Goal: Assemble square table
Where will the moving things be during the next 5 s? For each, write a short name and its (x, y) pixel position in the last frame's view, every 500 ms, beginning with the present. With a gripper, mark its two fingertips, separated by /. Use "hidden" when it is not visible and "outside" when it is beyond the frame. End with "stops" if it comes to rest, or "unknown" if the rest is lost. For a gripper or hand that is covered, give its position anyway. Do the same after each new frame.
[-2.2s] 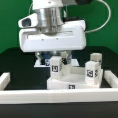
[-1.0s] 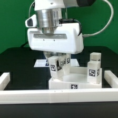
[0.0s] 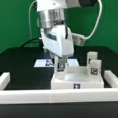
white table leg: (60, 69) (60, 69) (60, 69) (58, 69) (57, 69) (58, 69) (60, 69) (60, 70) stops
gripper: (56, 64)/(60, 67) (51, 64)/(65, 67) (49, 65)/(69, 66) (46, 65)/(67, 64) (52, 65)/(61, 65) (53, 65)/(62, 66) (57, 65)/(63, 67) (60, 65)/(62, 68) (58, 64)/(65, 69) (54, 65)/(70, 67) (51, 65)/(71, 65)

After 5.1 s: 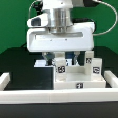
white table leg: (61, 70) (61, 70) (61, 70) (62, 70) (62, 70) (63, 70) (64, 70) (64, 70) (64, 70) (63, 70) (63, 70)
white square tabletop with attached legs: (78, 77) (78, 77) (78, 76) (78, 76) (77, 76) (76, 75) stops
gripper: (51, 65)/(71, 65) (53, 65)/(67, 65) (56, 65)/(65, 65) (58, 65)/(66, 66) (62, 65)/(66, 67) (64, 65)/(65, 67) (61, 64)/(68, 68) (57, 65)/(74, 67) (54, 66)/(75, 65) (54, 66)/(71, 65) (57, 66)/(67, 65)

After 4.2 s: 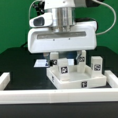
white square tabletop with attached legs: (76, 75) (76, 75) (75, 75) (76, 75) (80, 77) (82, 77) stops
gripper: (53, 66)/(74, 65) (56, 66)/(68, 65) (58, 66)/(67, 66) (59, 66)/(66, 67) (61, 66)/(64, 68) (61, 65)/(64, 70) (58, 65)/(71, 69) (56, 66)/(75, 68) (53, 67)/(74, 66) (58, 67)/(68, 66) (58, 66)/(67, 67)

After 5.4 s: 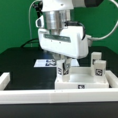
white table leg: (63, 71) (64, 71) (65, 71) (65, 71) (65, 71) (64, 71) (63, 71) (64, 71) (65, 71) stops
white square tabletop with attached legs: (81, 78) (82, 78) (82, 77) (82, 77) (82, 77) (82, 78) (81, 78) (82, 77) (82, 77) (84, 78) (84, 78)
gripper: (59, 66)/(65, 68) (62, 66)/(64, 69) (61, 65)/(66, 70) (58, 66)/(73, 69) (54, 67)/(74, 68) (53, 68)/(74, 67) (58, 68)/(67, 67) (58, 67)/(67, 68) (62, 67)/(68, 69) (64, 66)/(66, 69) (61, 65)/(71, 70)

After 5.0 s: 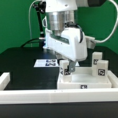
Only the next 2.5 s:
gripper: (61, 65)/(71, 70) (59, 66)/(77, 68) (56, 67)/(77, 67) (56, 68)/(74, 67) (60, 68)/(70, 67) (58, 67)/(67, 68)

